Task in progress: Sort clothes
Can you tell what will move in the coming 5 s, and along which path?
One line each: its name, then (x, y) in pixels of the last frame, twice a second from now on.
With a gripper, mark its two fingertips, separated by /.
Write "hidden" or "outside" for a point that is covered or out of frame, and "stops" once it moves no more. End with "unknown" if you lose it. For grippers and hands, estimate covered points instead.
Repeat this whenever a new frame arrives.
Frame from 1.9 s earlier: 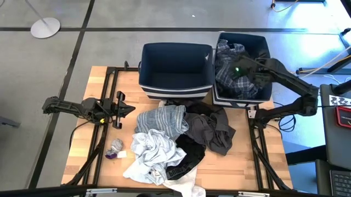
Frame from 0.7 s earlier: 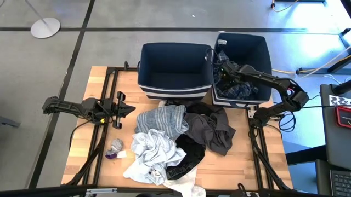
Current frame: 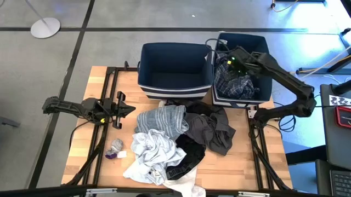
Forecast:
robot's right gripper: (230, 71)/(236, 68) (218, 94)/(221, 88) (214, 117)/(216, 109) (206, 129)/(208, 121) (207, 126)/(208, 119) (202, 125)/(204, 119) (198, 131)/(199, 124) (194, 131)/(197, 122) (195, 132)/(197, 123) (197, 126)/(197, 125) (197, 120)/(197, 118)

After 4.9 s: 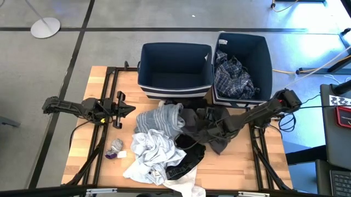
dark grey garment: (207, 126) (201, 120) (204, 103) (207, 86) (216, 68) (235, 49) (241, 51) (238, 68) (235, 76) stops
robot's right gripper: (196, 121)/(197, 120) (198, 114)/(199, 112) (203, 100)/(204, 98) (214, 78)/(216, 76) (232, 50)/(234, 48) (254, 25)/(257, 24) (247, 37)/(250, 36) (244, 58)/(246, 57) (231, 72)/(233, 71) (231, 72)/(237, 69) (234, 61)/(243, 57)

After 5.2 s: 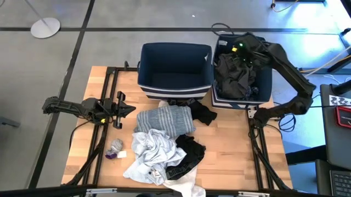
pale blue shirt: (153, 156) (153, 156) (153, 156) (153, 156) (153, 156) (152, 156) (150, 154) (148, 150) (149, 149) (152, 143) (167, 122)
robot's right gripper: (234, 57)/(242, 53) (216, 72)/(223, 65) (200, 99)/(203, 89) (186, 125)/(186, 115) (175, 150)/(173, 140) (170, 163)/(166, 153) (162, 145)/(161, 137) (161, 137)/(160, 135) (161, 138)/(161, 137) (167, 125)/(167, 124) (190, 94)/(191, 93)

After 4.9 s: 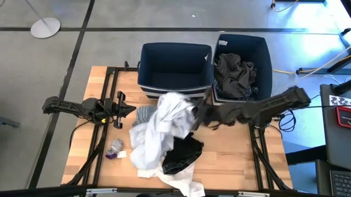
pale blue shirt: (162, 127) (189, 102) (218, 77) (228, 66) (224, 71) (223, 80) (222, 83) (223, 83) stops
robot's right gripper: (183, 101)/(184, 100) (220, 69)/(221, 68) (247, 43)/(248, 41) (254, 27)/(256, 26) (249, 26)/(250, 25) (249, 44)/(250, 43) (243, 54)/(244, 54) (239, 56)/(246, 51) (242, 53)/(252, 48) (227, 71)/(234, 64) (219, 89)/(223, 80)

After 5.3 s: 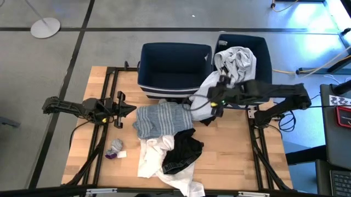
pale blue shirt: (224, 80) (224, 80) (225, 79) (226, 78) (227, 77) (227, 72) (231, 71) (233, 77) stops
robot's right gripper: (209, 100)/(211, 90) (202, 112)/(202, 102) (194, 106)/(192, 98) (196, 97)/(195, 91) (204, 92)/(204, 91) (219, 72)/(219, 72) (245, 55)/(246, 55) (237, 77)/(237, 76) (235, 84)/(236, 83) (237, 80)/(241, 77) (232, 69)/(236, 66)

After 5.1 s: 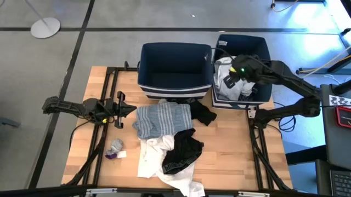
black underwear: (183, 153) (183, 153) (183, 153) (182, 153) (179, 153) (178, 153) (181, 148) (187, 141) (203, 107) (228, 81) (240, 68)
robot's right gripper: (229, 71)/(234, 67) (204, 110)/(205, 104) (189, 138)/(189, 131) (187, 156)/(185, 142) (184, 152)/(183, 138) (182, 150)/(182, 141) (184, 143)/(184, 142) (188, 136)/(188, 134) (206, 102)/(207, 99) (235, 73)/(237, 71) (247, 61)/(249, 59)

